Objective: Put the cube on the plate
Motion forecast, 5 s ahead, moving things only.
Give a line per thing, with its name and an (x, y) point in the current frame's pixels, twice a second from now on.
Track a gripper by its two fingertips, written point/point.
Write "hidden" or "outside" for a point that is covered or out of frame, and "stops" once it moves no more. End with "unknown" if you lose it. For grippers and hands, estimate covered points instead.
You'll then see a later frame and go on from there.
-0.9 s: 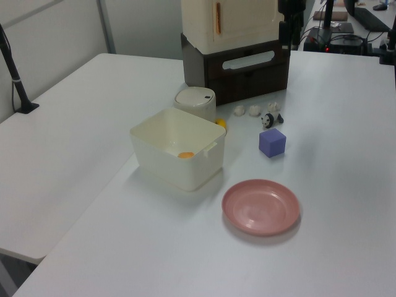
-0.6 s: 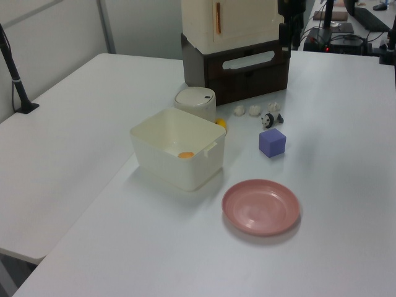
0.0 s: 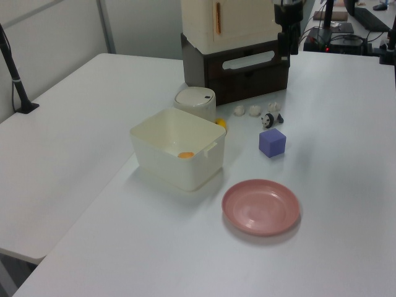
purple cube: (272, 142) (272, 142) (272, 142) (272, 142) (273, 144) (273, 145) (273, 147) (267, 141) (264, 196) (260, 202) (260, 202)
gripper: (295, 55)/(287, 67) (286, 81)/(283, 95) (269, 117)/(279, 132) (270, 135)/(283, 150) (271, 140)/(284, 155) (271, 143)/(284, 158) (276, 152)/(284, 163) (266, 142)/(272, 151) (265, 186)/(265, 203) (264, 167)/(262, 188) (284, 76)/(274, 92)

